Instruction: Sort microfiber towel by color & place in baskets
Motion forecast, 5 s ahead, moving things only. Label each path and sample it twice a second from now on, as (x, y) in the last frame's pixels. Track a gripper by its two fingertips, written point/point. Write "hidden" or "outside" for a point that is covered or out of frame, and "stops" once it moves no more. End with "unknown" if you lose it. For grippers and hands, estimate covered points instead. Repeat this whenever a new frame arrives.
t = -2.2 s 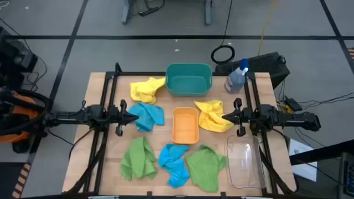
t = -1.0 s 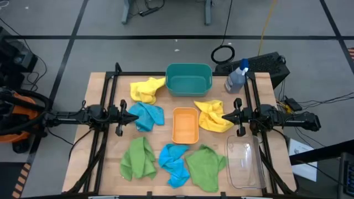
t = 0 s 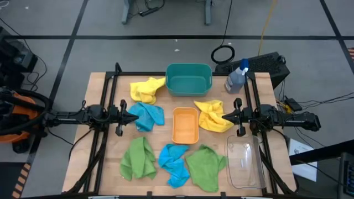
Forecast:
robot's left gripper: (139, 118)/(139, 119) (139, 118)/(139, 119) (139, 118)/(139, 119) (139, 118)/(139, 119) (139, 118)/(139, 119) (133, 109)/(133, 110) (124, 89)/(124, 90) (142, 80)/(142, 81) (158, 87)/(158, 88) (162, 94)/(163, 95) (154, 90)/(155, 91)
robot's right gripper: (222, 117)/(222, 117) (222, 117)/(222, 117) (222, 117)/(222, 117) (222, 117)/(222, 117) (222, 117)/(222, 117) (222, 117)/(222, 117) (222, 117)/(222, 117) (222, 117)/(222, 117) (222, 114)/(222, 114) (233, 100)/(233, 100) (234, 91)/(234, 91)

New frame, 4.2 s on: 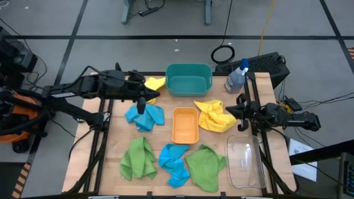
blue microfiber towel: (145, 116) (145, 116) (145, 116) (145, 116) (145, 116) (145, 116) (145, 117) (150, 113) (158, 100) (164, 89) (163, 87)
robot's left gripper: (160, 94)/(160, 95) (160, 91)/(160, 92) (151, 96)/(152, 97) (144, 104)/(146, 105) (141, 104)/(150, 109) (140, 109)/(150, 113) (143, 113)/(151, 115) (152, 115)/(153, 116) (163, 97)/(164, 97) (163, 82)/(163, 82) (161, 81)/(161, 81)
robot's right gripper: (226, 107)/(226, 107) (236, 96)/(236, 96) (230, 86)/(230, 86) (223, 87)/(223, 87) (223, 88)/(223, 88) (223, 89)/(223, 89) (220, 89)/(220, 89) (216, 90)/(216, 90) (207, 86)/(207, 86) (183, 82)/(185, 79) (172, 93)/(179, 82)

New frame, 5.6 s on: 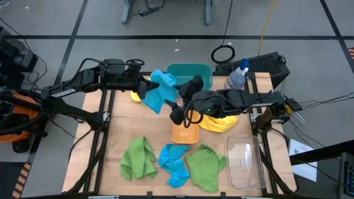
blue microfiber towel: (160, 91) (158, 93) (157, 93) (165, 95) (187, 97) (209, 122) (231, 142) (245, 145) (246, 150) stops
robot's left gripper: (158, 85)/(159, 85) (160, 87)/(160, 87) (161, 90)/(161, 90) (150, 93)/(149, 98) (134, 94)/(133, 101) (142, 95)/(142, 103) (148, 97)/(149, 105) (153, 98)/(154, 106) (154, 103)/(156, 110) (163, 123)/(166, 130) (176, 138)/(181, 145)
robot's right gripper: (165, 99)/(174, 86) (159, 101)/(167, 88) (154, 97)/(158, 90) (165, 97)/(166, 96) (187, 96)/(188, 96) (220, 128)/(221, 128) (232, 147)/(232, 146) (247, 143)/(247, 142) (246, 149)/(246, 148) (243, 153)/(245, 150) (245, 157)/(247, 150)

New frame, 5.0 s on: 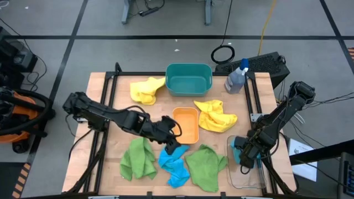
blue microfiber towel: (174, 164) (174, 164) (174, 164) (174, 164) (175, 165) (176, 165) (178, 166) (178, 170) (184, 159) (196, 150) (201, 147)
robot's left gripper: (176, 138)/(181, 145) (177, 142)/(182, 148) (174, 147)/(180, 153) (166, 157)/(173, 167) (163, 156)/(172, 166) (165, 154)/(171, 165) (170, 158)/(171, 160) (173, 165)/(174, 165) (181, 159)/(181, 159) (193, 150)/(194, 150) (197, 149)/(197, 149)
robot's right gripper: (245, 157)/(247, 150) (248, 158)/(250, 148) (247, 151)/(249, 141) (240, 140)/(243, 132) (239, 141)/(243, 132) (239, 140)/(243, 132) (238, 138)/(241, 130) (230, 136)/(234, 127) (210, 151)/(212, 141) (201, 158)/(201, 139) (203, 161)/(206, 141)

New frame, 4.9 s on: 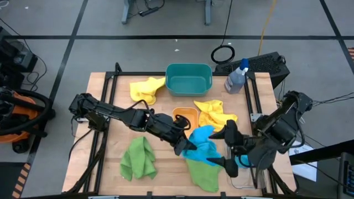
blue microfiber towel: (202, 145) (196, 153) (197, 160) (200, 161) (218, 149) (223, 140) (235, 151) (242, 161) (242, 167) (243, 170) (243, 171)
robot's left gripper: (196, 148)/(196, 148) (194, 160)/(194, 160) (193, 163)/(193, 165) (186, 172)/(185, 177) (175, 150)/(175, 156) (174, 132)/(175, 138) (171, 130)/(173, 136) (171, 127)/(174, 133) (170, 131)/(172, 137) stops
robot's right gripper: (206, 159)/(208, 138) (194, 165)/(198, 147) (195, 161)/(195, 160) (203, 159)/(203, 159) (225, 151)/(225, 151) (228, 143)/(228, 143) (246, 151)/(246, 151) (243, 163)/(243, 163) (246, 166)/(246, 166) (246, 174)/(250, 172) (246, 172)/(253, 167)

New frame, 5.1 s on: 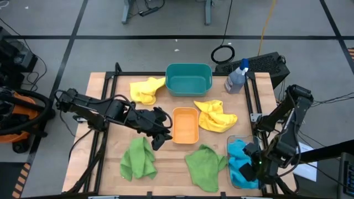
green microfiber towel: (138, 160) (138, 160) (138, 160) (138, 160) (138, 160) (138, 160) (138, 160) (139, 160) (142, 160) (146, 158) (148, 145)
robot's left gripper: (170, 133)/(172, 139) (165, 142)/(167, 148) (161, 148)/(163, 154) (155, 157)/(157, 163) (135, 158)/(140, 162) (131, 155)/(141, 163) (129, 157)/(140, 166) (130, 151)/(139, 159) (140, 156)/(143, 160) (146, 157)/(147, 158) (145, 137)/(146, 138)
robot's right gripper: (247, 172)/(253, 168) (245, 179)/(245, 179) (249, 174)/(249, 173) (248, 169)/(251, 166) (227, 160)/(230, 158) (213, 161)/(216, 159) (215, 166)/(218, 164) (218, 171)/(221, 168) (214, 172)/(218, 170) (203, 165)/(206, 163) (178, 143)/(180, 141)

